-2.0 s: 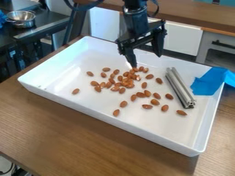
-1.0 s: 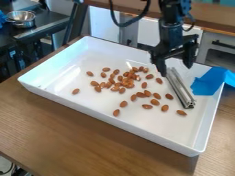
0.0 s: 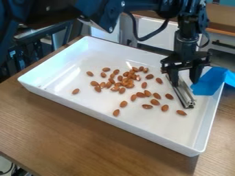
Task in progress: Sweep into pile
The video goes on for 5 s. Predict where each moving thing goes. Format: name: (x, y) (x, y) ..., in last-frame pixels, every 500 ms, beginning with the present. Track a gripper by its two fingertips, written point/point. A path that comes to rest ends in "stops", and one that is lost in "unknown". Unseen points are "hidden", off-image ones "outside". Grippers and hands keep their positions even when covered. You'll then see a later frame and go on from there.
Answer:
aluminium extrusion bar: (180, 87) (177, 86) (149, 78) (108, 71) (90, 76) (71, 81) (99, 77) (140, 71) (172, 71) (194, 97) (198, 105)
brown almonds: (130, 85) (129, 85) (126, 86) (107, 87) (95, 89) (83, 91) (81, 91) stops
black robot gripper: (176, 86)/(194, 83) (171, 88)/(185, 85) (143, 80)/(156, 77) (103, 75)/(115, 70) (84, 79)/(96, 73) (65, 83)/(77, 76) (94, 80)/(106, 73) (134, 75)/(148, 69) (166, 75)/(181, 70) (188, 99)/(204, 95) (191, 107)/(207, 104)

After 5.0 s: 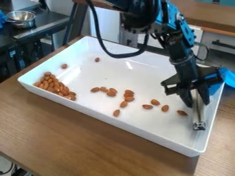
aluminium extrusion bar: (198, 105) (185, 107) (163, 102) (133, 95) (99, 87) (84, 77) (103, 67) (114, 67) (99, 69) (85, 72) (89, 60)
brown almonds: (80, 90) (80, 90) (79, 90) (73, 89) (64, 87) (59, 85) (58, 85) stops
black robot gripper: (191, 107)/(207, 104) (178, 108)/(194, 106) (155, 102)/(170, 100) (125, 92)/(138, 91) (92, 85)/(104, 84) (77, 76)/(90, 75) (95, 69)/(109, 65) (107, 69)/(120, 65) (92, 69)/(105, 68) (77, 70)/(89, 70) (83, 60)/(94, 58)

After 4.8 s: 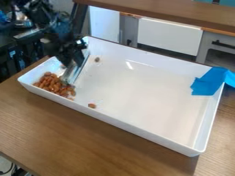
aluminium extrusion bar: (76, 67) (109, 49) (115, 59) (113, 59) (111, 59) (109, 59) (100, 62) (89, 66) (78, 69) (103, 72) (108, 91)
brown almonds: (57, 85) (57, 85) (57, 85) (57, 85) (57, 85) (57, 85) (56, 87) (55, 90) (55, 93) stops
white plastic tray: (127, 91) (127, 91) (127, 91) (127, 91) (127, 91) (127, 91) (127, 93) (127, 95) (127, 97) stops
black robot gripper: (68, 66)/(80, 66) (104, 52)/(116, 46) (111, 62)/(120, 55) (109, 62)/(117, 55) (107, 62)/(115, 55) (105, 62)/(112, 55) (96, 65)/(103, 58) (84, 70)/(93, 62) (73, 74)/(82, 66) (97, 75)/(108, 70) (100, 90)/(113, 90)

